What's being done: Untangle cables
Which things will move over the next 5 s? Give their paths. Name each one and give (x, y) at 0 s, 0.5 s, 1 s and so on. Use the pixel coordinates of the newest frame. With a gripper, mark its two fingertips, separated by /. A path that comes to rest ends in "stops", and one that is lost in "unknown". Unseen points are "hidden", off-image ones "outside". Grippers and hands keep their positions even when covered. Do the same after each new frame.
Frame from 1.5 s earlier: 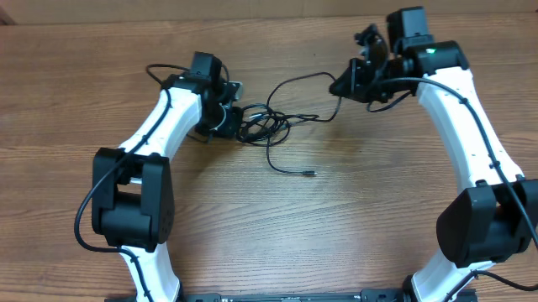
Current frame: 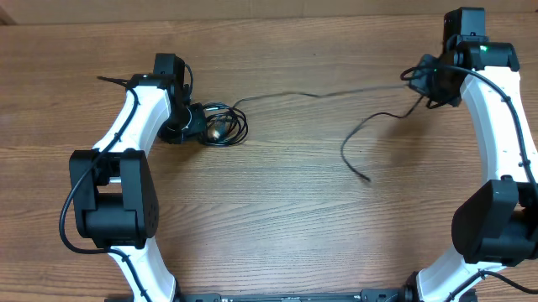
black USB cable: (340, 113) (391, 122) (441, 131) (451, 133) (451, 133) (451, 133) (451, 133) (451, 133) (482, 164) (503, 190) (503, 190)
robot's left gripper: (195, 137)/(195, 137) (193, 137)/(193, 137) (193, 137)/(193, 137) (192, 137)/(193, 137) (195, 137)/(196, 136) (199, 136)/(199, 136) (199, 136)/(200, 136) (200, 136)/(200, 136) (200, 136)/(200, 135) (201, 135)/(203, 134) (206, 136)/(212, 134)
robot's right gripper: (427, 90)/(427, 90) (485, 100)/(485, 100) outside outside (436, 110)/(451, 124) (407, 125)/(424, 136) (396, 124)/(410, 132) (396, 128)/(406, 132) (445, 140)/(449, 143) (474, 148)/(491, 169) (449, 121)/(471, 153)

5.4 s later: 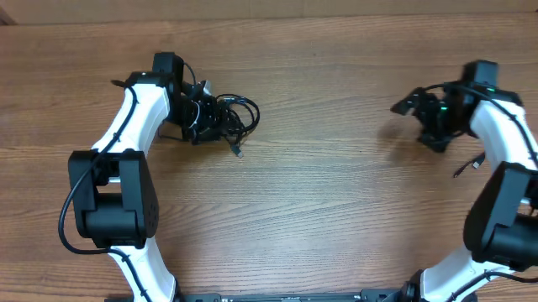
robot's left gripper: (221, 136)/(238, 125) (199, 123)/(212, 117) (223, 143)/(224, 143) (251, 118)/(251, 118) (213, 137)/(215, 136) (222, 146)/(223, 146) (226, 147)/(226, 147) stops
robot's right gripper: (391, 111)/(416, 136) (315, 122)/(346, 135) (299, 134)/(308, 136) (298, 137)/(309, 140) (257, 138)/(270, 137) (246, 142)/(260, 140) (243, 149)/(255, 147) (236, 146)/(247, 145) (243, 146)/(246, 146) (256, 144)/(256, 144) (256, 141)/(264, 145)

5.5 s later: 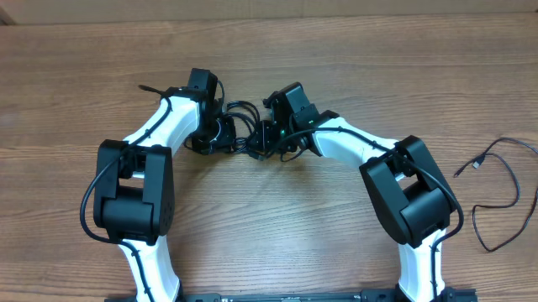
tangled black cable bundle: (236, 129) (236, 129) (235, 128) (234, 128) (232, 127) (230, 127) (228, 127) (237, 127) (241, 130) (245, 133) (248, 135)
robot's left gripper: (227, 149)/(229, 148) (227, 149)/(229, 148) (227, 149)/(229, 148) (227, 149)/(229, 148) (227, 149)/(229, 148) (227, 149)/(229, 148) (227, 149)/(229, 148) (223, 148)/(223, 148) (219, 144)/(219, 144) (207, 120)/(214, 117) (233, 142)/(246, 137)
robot's right gripper: (248, 144)/(255, 145) (248, 143)/(255, 143) (250, 140)/(258, 142) (241, 145)/(249, 145) (240, 142)/(247, 142) (244, 142)/(247, 142) (244, 138)/(248, 138) (256, 134)/(256, 134) (258, 141)/(258, 141) (256, 136)/(256, 136) (254, 130)/(254, 130)

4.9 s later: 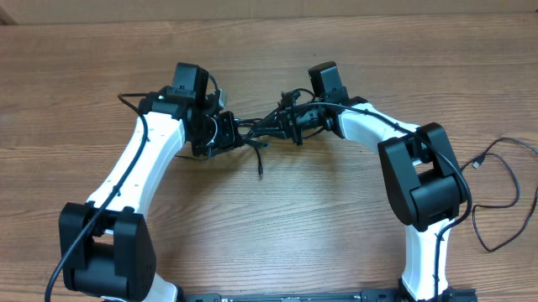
robot's left gripper: (235, 146)/(243, 143) (231, 145)/(243, 141) (226, 151)/(226, 151) (218, 158)/(223, 152) (228, 162)/(234, 146) (229, 148)/(240, 127) (235, 142)/(236, 142) (229, 146)/(229, 146) (238, 147)/(238, 146) stops
robot's right gripper: (254, 131)/(254, 131) (254, 130)/(254, 130) (254, 130)/(254, 130) (254, 130)/(254, 130) (254, 130)/(254, 130) (254, 130)/(254, 130) (254, 132)/(254, 132) (267, 127)/(267, 131) (262, 141)/(265, 146) (256, 154)/(258, 157) (257, 157)/(259, 160)

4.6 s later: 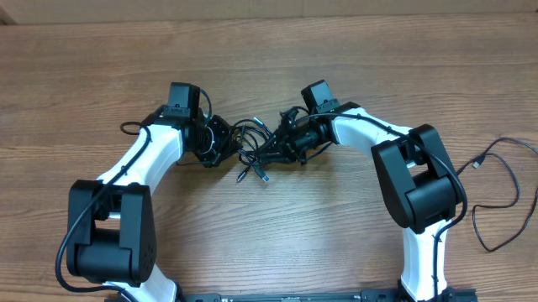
tangled black cable bundle: (250, 144) (250, 144) (250, 144) (250, 143) (238, 145) (226, 147) (214, 149) (215, 153) (215, 157) stops
robot's left gripper: (240, 147)/(241, 147) (240, 147)/(241, 147) (240, 147)/(241, 147) (236, 148)/(237, 148) (217, 158)/(217, 157) (183, 168)/(183, 167) (191, 167)/(191, 167) (173, 152)/(193, 142) (181, 190)/(197, 186) (194, 185)/(203, 183) (194, 177)/(205, 175)
robot's right gripper: (257, 156)/(260, 159) (256, 158)/(258, 161) (254, 156)/(256, 159) (250, 150)/(250, 150) (268, 136)/(268, 136) (292, 121)/(292, 121) (258, 141)/(261, 147) (262, 147)/(267, 153) (265, 150)/(271, 155) (268, 152)/(274, 157) (268, 152)/(274, 157)

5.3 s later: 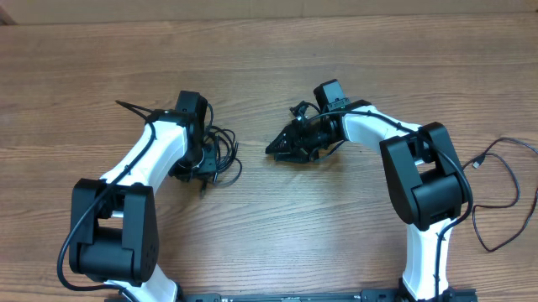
tangled black cable bundle: (219, 156) (216, 134) (229, 111) (250, 93) (251, 86) (256, 86) (257, 86) (257, 81) (258, 76) stops
robot's left gripper: (197, 175)/(203, 174) (208, 156)/(208, 156) (226, 102)/(226, 102) (244, 78)/(243, 78) (249, 69)/(249, 68) (249, 68)/(249, 68) (249, 68)/(249, 67) (249, 67)/(249, 67) (249, 67)/(249, 67) (258, 70)/(258, 70) (264, 73)/(264, 73)
robot's right gripper: (268, 152)/(274, 157) (282, 147)/(285, 149) (277, 134)/(279, 136) (266, 103)/(267, 106) (265, 93)/(266, 99) (280, 82)/(281, 89) (279, 85)/(280, 91) (269, 80)/(270, 86) (270, 83)/(270, 88) (270, 71)/(270, 77) (269, 72)/(270, 77)

